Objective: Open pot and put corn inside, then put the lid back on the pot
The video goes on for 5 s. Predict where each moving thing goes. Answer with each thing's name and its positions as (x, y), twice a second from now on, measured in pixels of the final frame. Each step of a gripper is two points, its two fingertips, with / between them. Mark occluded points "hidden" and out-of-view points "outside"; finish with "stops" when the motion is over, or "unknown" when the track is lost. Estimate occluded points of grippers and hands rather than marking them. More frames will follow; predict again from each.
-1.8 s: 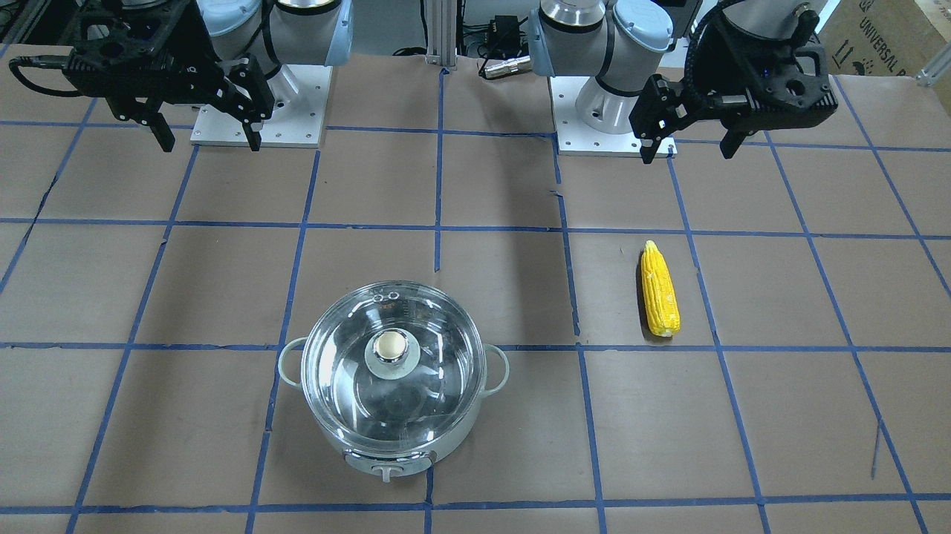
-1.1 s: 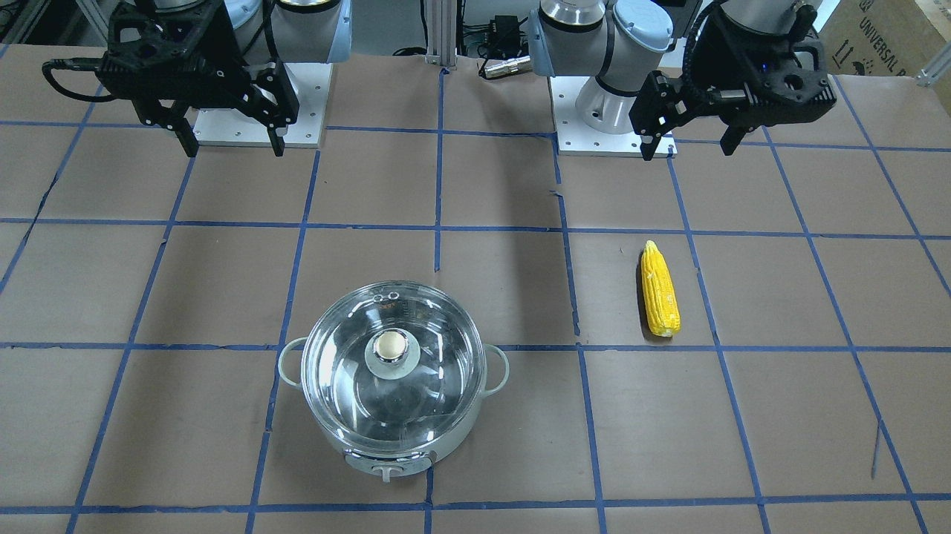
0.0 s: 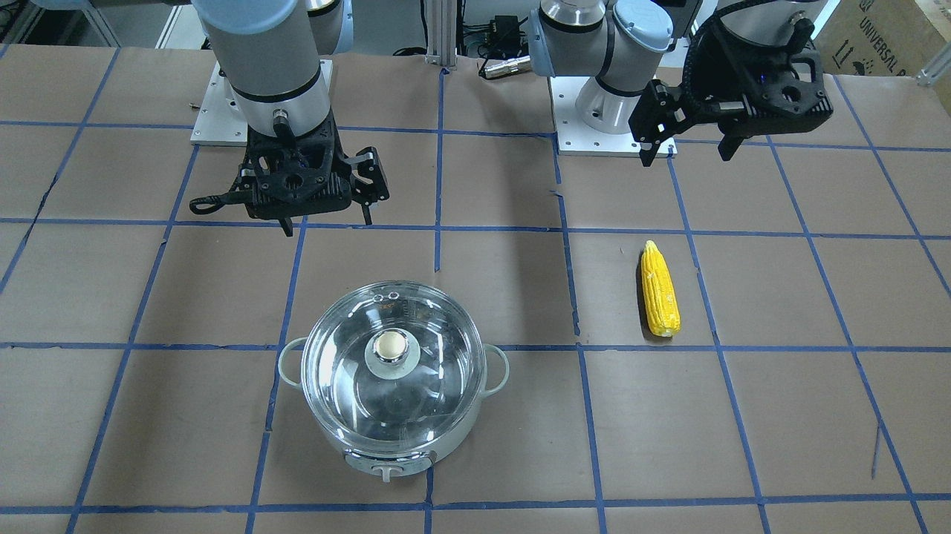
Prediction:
glass pot lid: (392, 362) (392, 362) (392, 362) (392, 362) (392, 362) (392, 362) (392, 362) (382, 350) (329, 283) (276, 216) (256, 178)
robot's left gripper: (719, 155)/(647, 161) (719, 158)/(647, 164) (718, 159)/(646, 164) (718, 160)/(646, 164) (718, 160)/(646, 164) (719, 159)/(647, 164) (720, 160)/(648, 165) (720, 160)/(648, 165) (719, 156)/(648, 161) (703, 186)/(639, 190) (690, 264)/(635, 265)
robot's right gripper: (364, 223)/(292, 232) (374, 256)/(300, 267) (398, 307)/(326, 320) (411, 340)/(344, 352) (411, 351)/(347, 363) (420, 343)/(359, 355) (415, 347)/(366, 357) (405, 350)/(369, 357) (391, 316)/(349, 323) (308, 192)/(255, 197) (253, 88)/(198, 90)

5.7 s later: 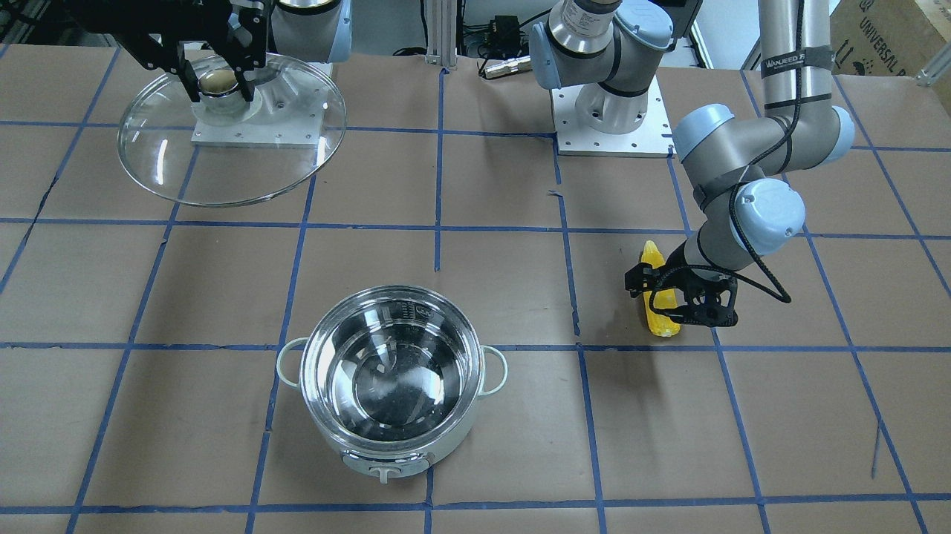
glass pot lid: (232, 129) (237, 135) (242, 141) (244, 142) (245, 141) (245, 141) (246, 142) (246, 142) (253, 152) (272, 181) (293, 212)
yellow corn cob: (658, 291) (657, 293) (656, 295) (604, 305) (535, 318) (472, 333) (441, 351) (411, 369) (389, 382) (384, 383) (379, 384)
robot's left gripper: (684, 295)/(634, 292) (677, 303)/(635, 300) (667, 308)/(646, 307) (640, 317)/(624, 318) (583, 320)/(566, 321) (472, 349)/(455, 350) (406, 379)/(389, 381) (420, 386)/(383, 389) (490, 378)/(419, 387) (590, 319)/(515, 323) (675, 209)/(600, 210)
robot's right gripper: (249, 101)/(203, 101) (256, 116)/(214, 116) (258, 117)/(216, 116) (260, 117)/(217, 117) (260, 116)/(217, 116) (261, 115)/(218, 115) (261, 116)/(219, 116) (262, 116)/(219, 116) (262, 116)/(219, 115) (270, 141)/(227, 141) (306, 187)/(264, 190)

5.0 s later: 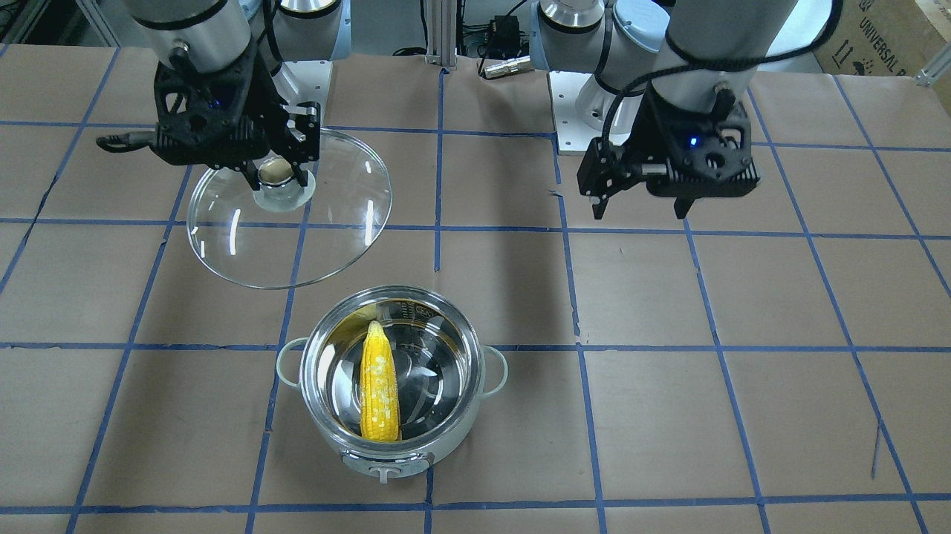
glass pot lid: (290, 208) (336, 273) (354, 315) (369, 353) (383, 390) (388, 389) (391, 386) (393, 379) (395, 370) stops
robot's left gripper: (673, 215)/(598, 216) (678, 171)/(606, 172) (690, 187)/(615, 188) (712, 203)/(633, 201) (727, 193)/(650, 188) (732, 196)/(655, 192) (721, 197)/(646, 195) stops
robot's right gripper: (303, 184)/(261, 187) (350, 256)/(310, 259) (377, 326)/(337, 330) (382, 365)/(342, 370) (397, 375)/(358, 380) (405, 375)/(366, 379) (406, 374)/(368, 378) (406, 368)/(369, 372) (413, 357)/(376, 362) stops

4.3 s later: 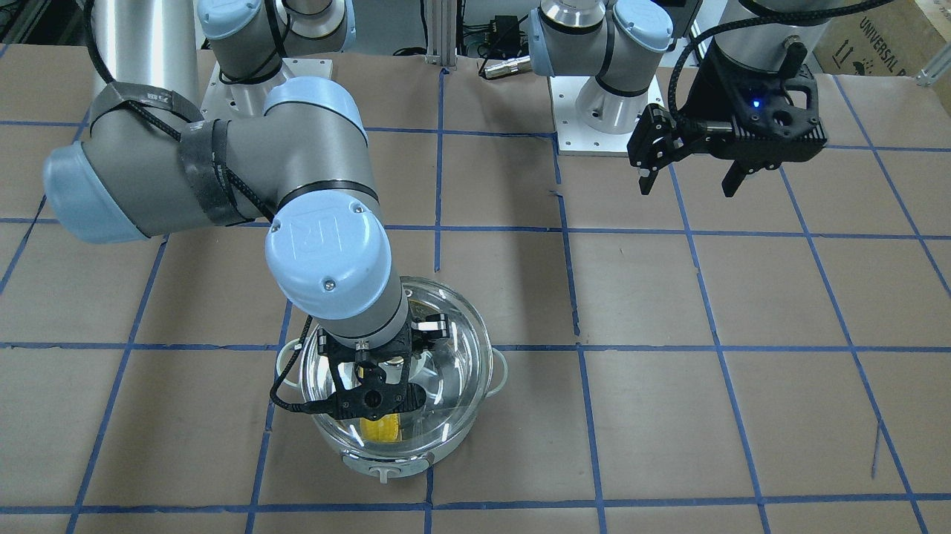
robot's right gripper: (413, 353)/(376, 357) (413, 352)/(376, 356) (409, 354)/(372, 358) (407, 352)/(370, 356) (406, 347)/(369, 351) (403, 350)/(364, 354) (409, 352)/(347, 357) (380, 350)/(304, 353) (266, 297)/(173, 298) (247, 160)/(161, 164) (267, 128)/(189, 131)

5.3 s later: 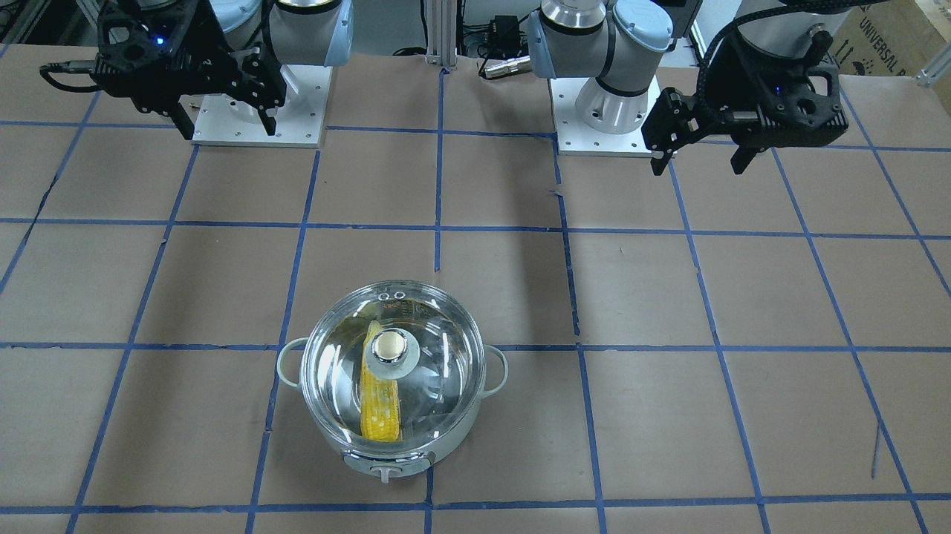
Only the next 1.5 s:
robot's right gripper: (270, 134)/(194, 137) (260, 163)/(180, 165) (257, 180)/(177, 182) (246, 192)/(164, 192)

